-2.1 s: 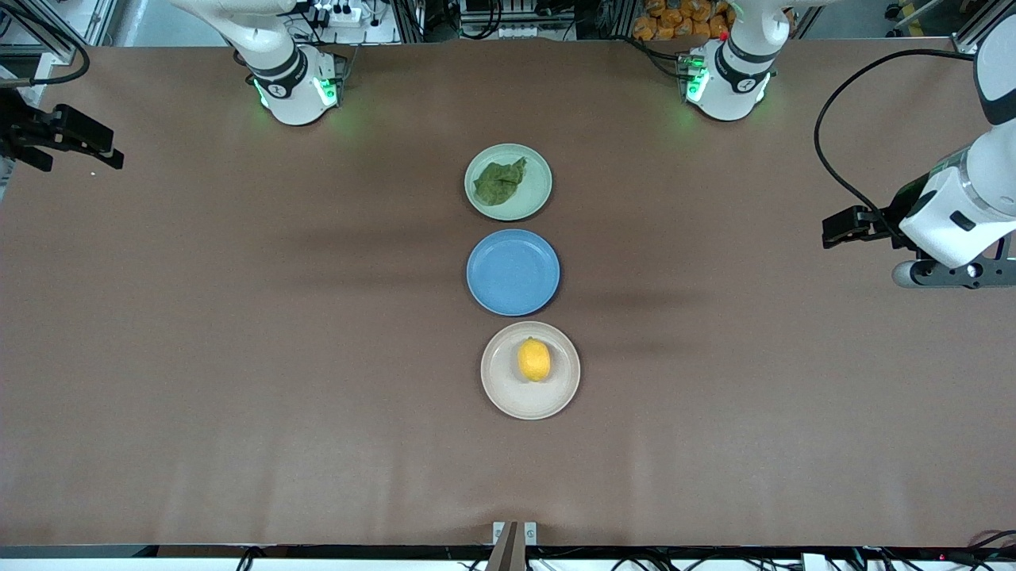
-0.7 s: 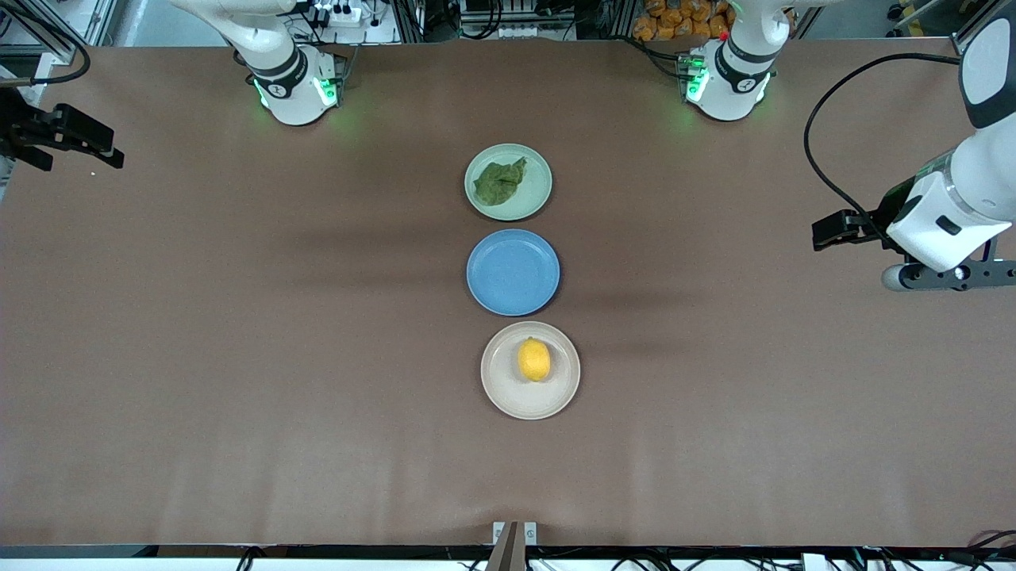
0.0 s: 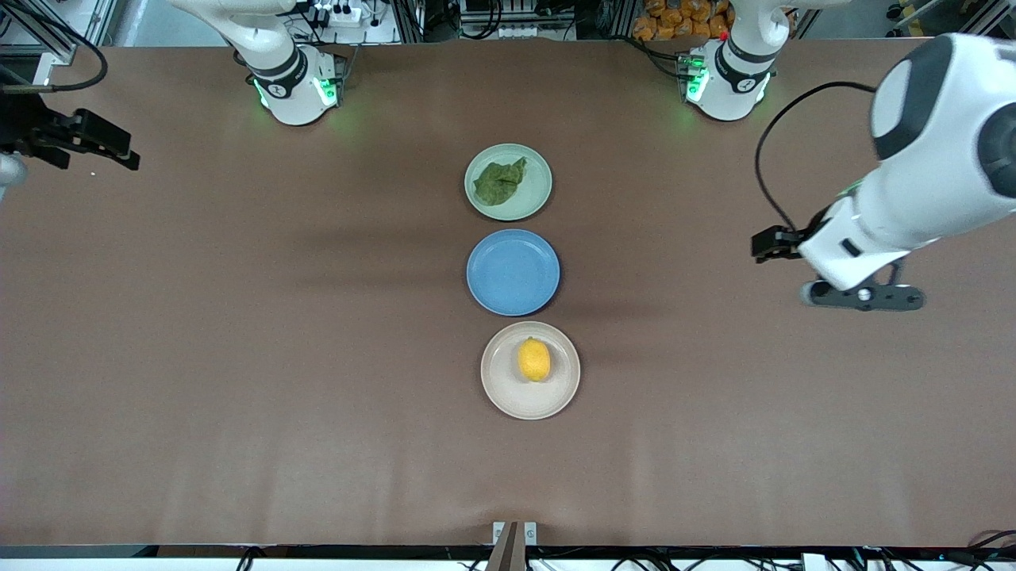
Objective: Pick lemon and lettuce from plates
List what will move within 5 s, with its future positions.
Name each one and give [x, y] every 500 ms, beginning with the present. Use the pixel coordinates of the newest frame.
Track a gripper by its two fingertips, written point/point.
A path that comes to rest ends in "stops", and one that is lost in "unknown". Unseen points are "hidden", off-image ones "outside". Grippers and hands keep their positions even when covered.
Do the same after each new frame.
robot's left gripper: [757, 258]/[818, 262] [696, 281]/[751, 288] [628, 311]/[679, 314] [586, 349]/[634, 349] [538, 372]/[583, 369] [514, 377]/[557, 373] [504, 370]/[546, 368] [503, 369]/[543, 367] [499, 366]/[539, 365] [504, 370]/[535, 369] [512, 374]/[541, 372]
robot's right gripper: [73, 162]/[137, 164] [131, 160]/[193, 166] [171, 161]/[231, 171] [231, 163]/[288, 178] [311, 160]/[361, 182] [371, 155]/[415, 180] [422, 162]/[459, 190] [432, 171]/[464, 202] [481, 159]/[506, 190] [500, 147]/[523, 176] [496, 154]/[518, 183]

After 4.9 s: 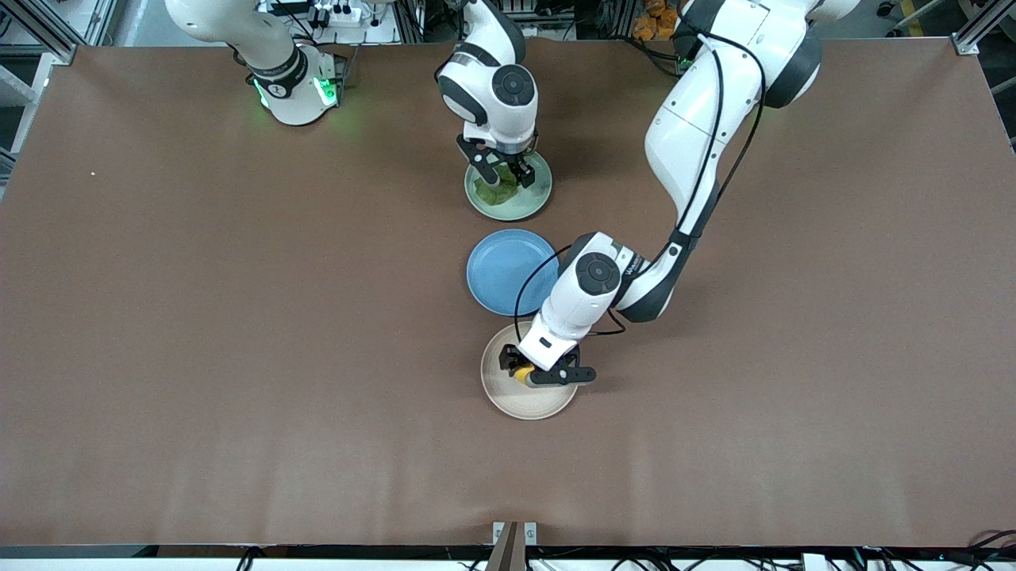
yellow lemon: [529, 362] [552, 357] [583, 350] [650, 341] [698, 335] [711, 333] [724, 330] [729, 328] stops
green lettuce leaf: [498, 182] [498, 182] [498, 182] [498, 182] [498, 183] [498, 185] [498, 187] [498, 192] [498, 197] [477, 214] [427, 251]
robot's left gripper: [509, 373]/[538, 371] [534, 374]/[563, 371] [560, 367]/[590, 362] [631, 359]/[662, 354] [688, 347]/[720, 340] [713, 338]/[744, 334] [704, 338]/[734, 336] [710, 339]/[740, 338] [705, 340]/[748, 339] [713, 340]/[758, 339] [734, 345]/[783, 344]
robot's right gripper: [497, 153]/[519, 182] [492, 160]/[514, 189] [491, 166]/[513, 195] [495, 169]/[516, 197] [502, 166]/[523, 194] [504, 166]/[525, 194] [513, 176]/[522, 189] [517, 185]/[519, 187] [521, 194]/[522, 195] [504, 204]/[504, 205] [452, 237]/[453, 239]

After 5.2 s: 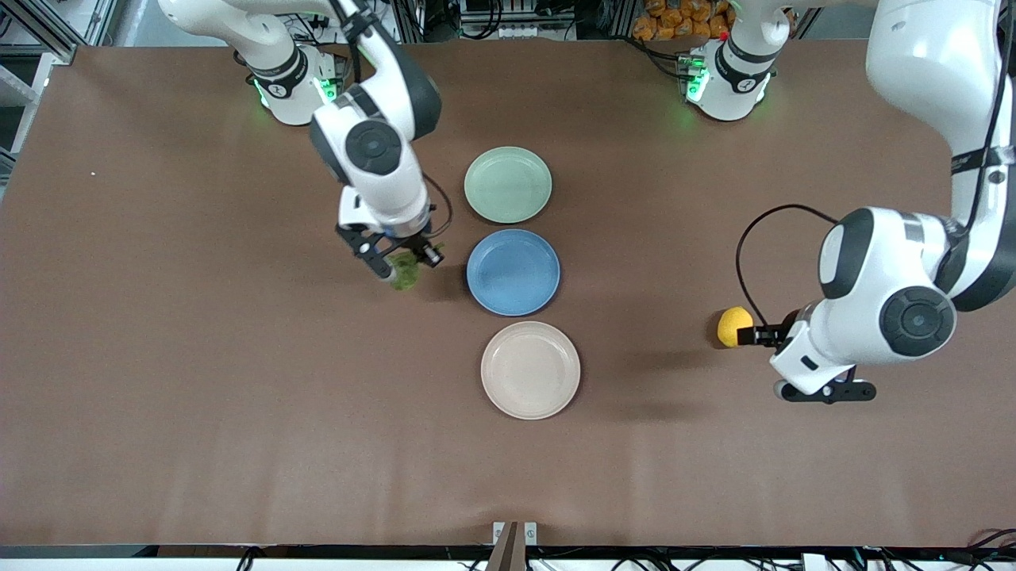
green lettuce leaf: [405, 268] [324, 292] [254, 312] [220, 319] [239, 332] [254, 339] stops
robot's left gripper: [747, 339]/[799, 338] [776, 299]/[834, 295] [820, 254]/[883, 252] [838, 231]/[906, 224] [829, 196]/[897, 187] [855, 204]/[924, 199] [856, 202]/[922, 196] [870, 195]/[936, 187] [876, 195]/[941, 186] [875, 195]/[940, 186] [861, 202]/[922, 196]
robot's right gripper: [422, 256]/[423, 257] [350, 289]/[351, 290] [260, 296]/[262, 297] [225, 302]/[227, 303] [217, 304]/[234, 315] [188, 301]/[226, 322] [179, 295]/[222, 308] [210, 266]/[255, 273] [194, 265]/[240, 273] [157, 259]/[207, 267] [117, 228]/[176, 230]

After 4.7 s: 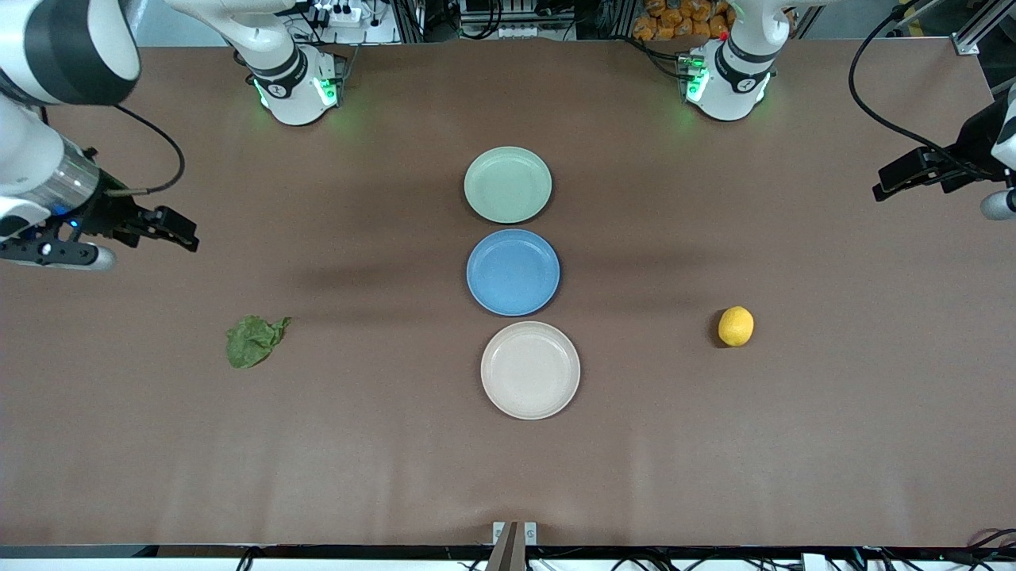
robot's left gripper: [878, 196]/[940, 188] [853, 211]/[913, 205] [855, 212]/[916, 205] [848, 210]/[911, 205] stops
robot's right gripper: [138, 242]/[193, 246] [105, 221]/[165, 223] [83, 206]/[147, 208] [76, 199]/[141, 200] stops

